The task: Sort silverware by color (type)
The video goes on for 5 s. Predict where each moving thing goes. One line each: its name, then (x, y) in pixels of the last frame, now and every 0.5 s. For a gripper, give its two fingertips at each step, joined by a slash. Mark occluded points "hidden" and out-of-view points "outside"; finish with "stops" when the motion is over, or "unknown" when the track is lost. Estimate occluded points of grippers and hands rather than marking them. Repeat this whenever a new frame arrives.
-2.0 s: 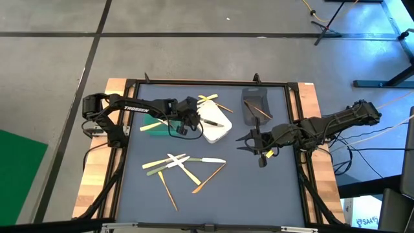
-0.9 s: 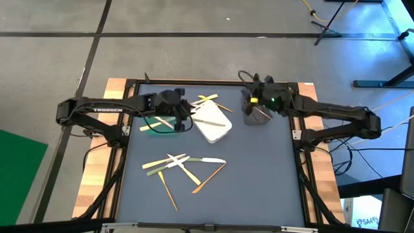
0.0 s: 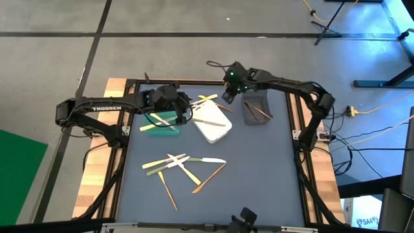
robot's right gripper: (226, 91)/(229, 88) (225, 101)/(228, 97) (222, 104)/(224, 100) (220, 108)/(222, 104) (221, 111)/(222, 108) (217, 116)/(219, 112) (218, 114)/(219, 111) (220, 106)/(221, 103) (222, 107)/(224, 103) stops

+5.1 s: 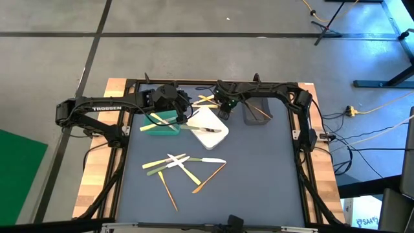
copper knife: (215, 104) (215, 104) (215, 105) (215, 105) (213, 101) (215, 94) (221, 91) (236, 93) (249, 101) (258, 111) (259, 111)
robot's right gripper: (223, 109)/(225, 105) (222, 110)/(224, 106) (223, 108)/(223, 108) (223, 108)/(223, 108) (221, 103)/(221, 103) (221, 97)/(221, 97) (229, 93)/(229, 92) (242, 95)/(243, 95) (266, 109)/(267, 109) (269, 120)/(270, 120) (264, 117)/(265, 117)

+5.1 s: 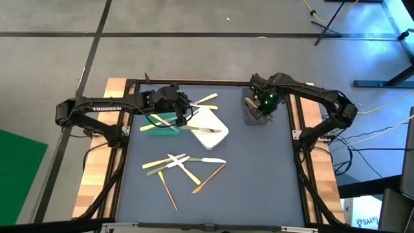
robot's left gripper: (192, 102)/(193, 106) (192, 102)/(193, 106) (192, 102)/(193, 106) (192, 102)/(193, 106) (191, 102)/(194, 108) (194, 117)/(197, 121) (185, 145)/(191, 144) (183, 166)/(189, 163) (187, 175)/(193, 172) stops
robot's right gripper: (264, 116)/(264, 115) (261, 112)/(261, 112) (261, 112)/(262, 112) (259, 113)/(263, 111) (259, 113)/(263, 111) (261, 112)/(265, 110) (264, 104)/(268, 102) (252, 93)/(255, 90) stops

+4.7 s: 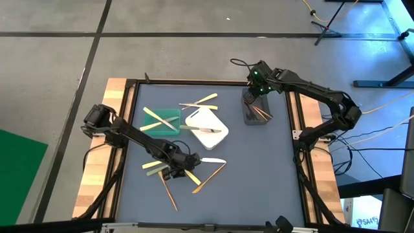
yellow-handled knife: (184, 170) (184, 170) (184, 170) (184, 171) (184, 172) (180, 166) (169, 152) (159, 138) (159, 129) (161, 123) (161, 121)
robot's left gripper: (186, 175)/(192, 172) (186, 176)/(192, 173) (187, 176)/(191, 174) (187, 176)/(189, 175) (186, 176)/(188, 175) (182, 178)/(185, 177) (165, 160)/(168, 160) (156, 143)/(158, 144) (150, 132)/(152, 133) (156, 120)/(158, 122) (154, 115)/(154, 117)

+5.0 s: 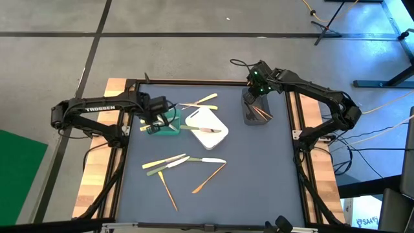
yellow-handled knife: (161, 121) (158, 120) (156, 119) (154, 118) (152, 118) (155, 119) (159, 119) stops
robot's left gripper: (154, 115)/(154, 117) (148, 114)/(148, 117) (146, 115)/(145, 118) (146, 114)/(145, 117) (146, 115)/(145, 118) (146, 114)/(145, 119) (145, 114)/(143, 119) (148, 110)/(148, 116) (170, 113)/(172, 119) (185, 118)/(186, 123) (186, 117)/(187, 123)
robot's right gripper: (249, 92)/(252, 89) (249, 92)/(252, 89) (249, 92)/(252, 89) (249, 91)/(252, 89) (249, 91)/(252, 89) (249, 91)/(252, 89) (249, 91)/(252, 89) (247, 89)/(250, 87) (235, 91)/(237, 89) (222, 87)/(223, 83) (223, 84)/(224, 80)

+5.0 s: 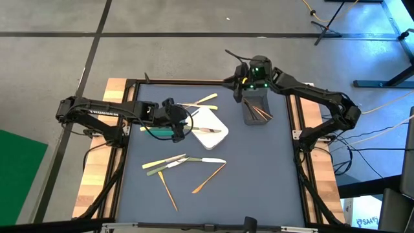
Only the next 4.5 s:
robot's right gripper: (223, 84)/(224, 80) (222, 91)/(223, 88) (217, 101)/(218, 98) (213, 109)/(213, 106) (212, 109)/(213, 106) (215, 107)/(215, 103) stops

